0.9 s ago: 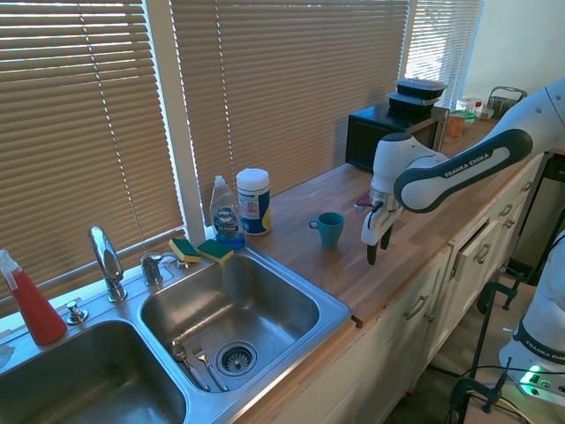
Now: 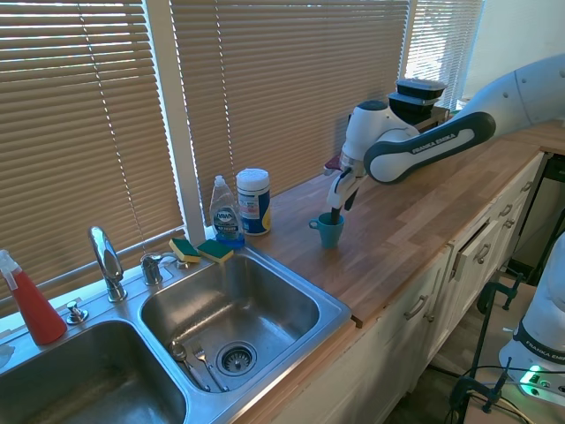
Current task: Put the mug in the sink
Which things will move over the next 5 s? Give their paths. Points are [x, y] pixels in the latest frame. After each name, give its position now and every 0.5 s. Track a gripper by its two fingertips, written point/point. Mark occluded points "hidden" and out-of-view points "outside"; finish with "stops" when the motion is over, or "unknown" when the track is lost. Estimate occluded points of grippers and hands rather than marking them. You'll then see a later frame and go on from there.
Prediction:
teal mug: [329, 230] [329, 230] [329, 230] [329, 230] [325, 230] [308, 232] [288, 235] [254, 287] [246, 320] stops
robot gripper: [334, 223]/[347, 209] [313, 239]/[328, 223] [313, 246]/[328, 230] [316, 246]/[325, 234] [318, 242]/[321, 238] [301, 244]/[304, 241] [282, 246]/[284, 244] [246, 300]/[249, 296] [241, 331]/[243, 327] [237, 333]/[244, 326] [234, 332]/[245, 321]

